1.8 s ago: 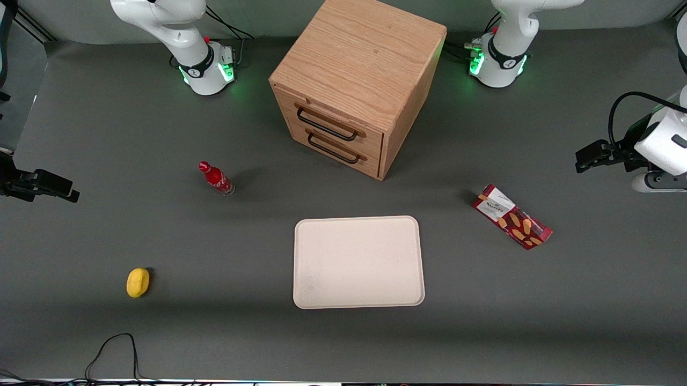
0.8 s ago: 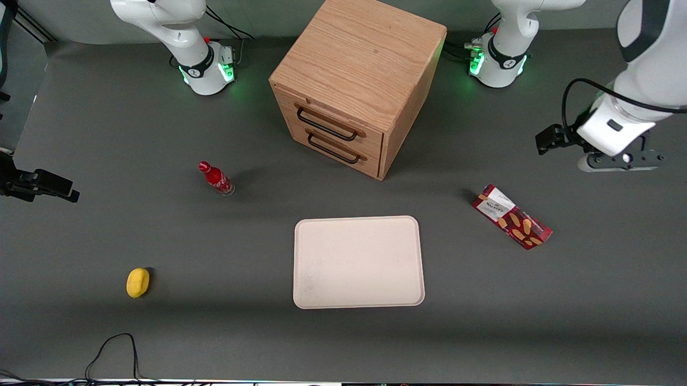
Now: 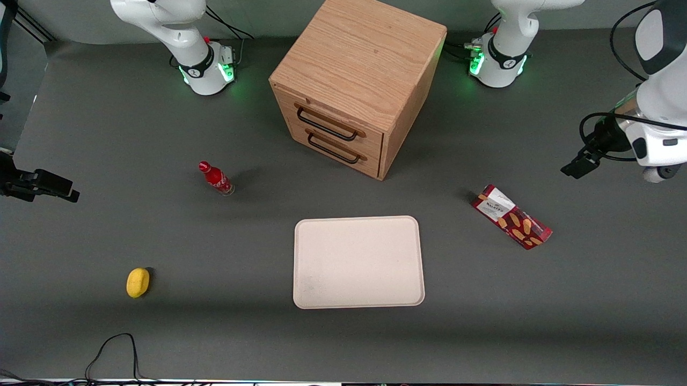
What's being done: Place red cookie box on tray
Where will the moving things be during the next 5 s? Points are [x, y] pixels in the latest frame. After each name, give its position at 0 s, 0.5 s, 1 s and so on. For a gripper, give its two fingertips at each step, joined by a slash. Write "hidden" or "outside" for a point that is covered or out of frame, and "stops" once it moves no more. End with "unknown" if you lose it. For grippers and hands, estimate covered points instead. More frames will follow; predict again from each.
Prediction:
red cookie box: [512, 217] [512, 217] [512, 217] [512, 217] [512, 217] [513, 216] [519, 219] [546, 213] [587, 194] [581, 197] [503, 214]
gripper: [564, 171]/[586, 143] [554, 185]/[573, 157] [534, 203]/[551, 178] [516, 216]/[531, 193] [507, 221]/[523, 200] [510, 216]/[516, 208] [514, 214]/[514, 214] [543, 213]/[544, 213] [597, 183]/[597, 182] [589, 190]/[590, 189] [495, 213]/[496, 213]

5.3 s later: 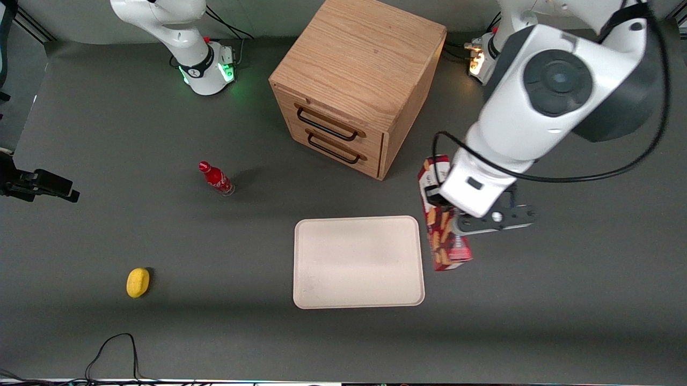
red cookie box: [444, 212] [409, 223] [408, 242] [408, 252] stops
gripper: [443, 208]/[444, 208] [405, 208]/[406, 208] [416, 243]/[417, 243] [407, 253]/[408, 253] [404, 255]/[413, 255] [397, 249]/[431, 249] [453, 193]/[498, 191] [527, 168]/[575, 169] [587, 154]/[635, 156] [583, 164]/[628, 162] [580, 169]/[625, 168]

